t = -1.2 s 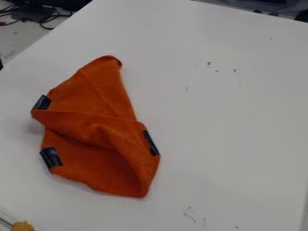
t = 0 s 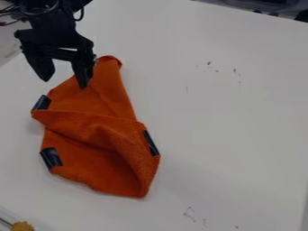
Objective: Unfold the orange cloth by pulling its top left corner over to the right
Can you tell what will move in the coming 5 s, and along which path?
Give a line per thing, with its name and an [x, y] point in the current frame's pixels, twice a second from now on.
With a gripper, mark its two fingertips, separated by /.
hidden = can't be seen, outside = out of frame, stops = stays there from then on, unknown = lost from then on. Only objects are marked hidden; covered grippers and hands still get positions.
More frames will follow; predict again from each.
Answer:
orange cloth: [99, 133] [99, 133] [99, 133] [98, 133] [92, 131] [84, 127] [82, 123] [91, 119] [100, 114] [114, 112] [127, 109]
black robot gripper: [46, 81]/[83, 88] [39, 86]/[73, 93] [31, 91]/[62, 98] [26, 101]/[51, 106] [28, 108]/[40, 111] [35, 92]/[40, 94] [61, 64]/[66, 65] [127, 56]/[132, 57] [176, 70]/[181, 70] [196, 86]/[201, 86] [209, 89]/[216, 89]

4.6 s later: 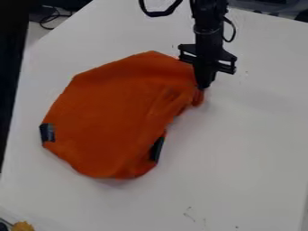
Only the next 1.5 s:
orange cloth: [118, 111] [129, 108] stops
black robot gripper: [200, 89]/[205, 88] [211, 89]/[219, 90] [202, 78]/[224, 88] [202, 63]/[232, 78]

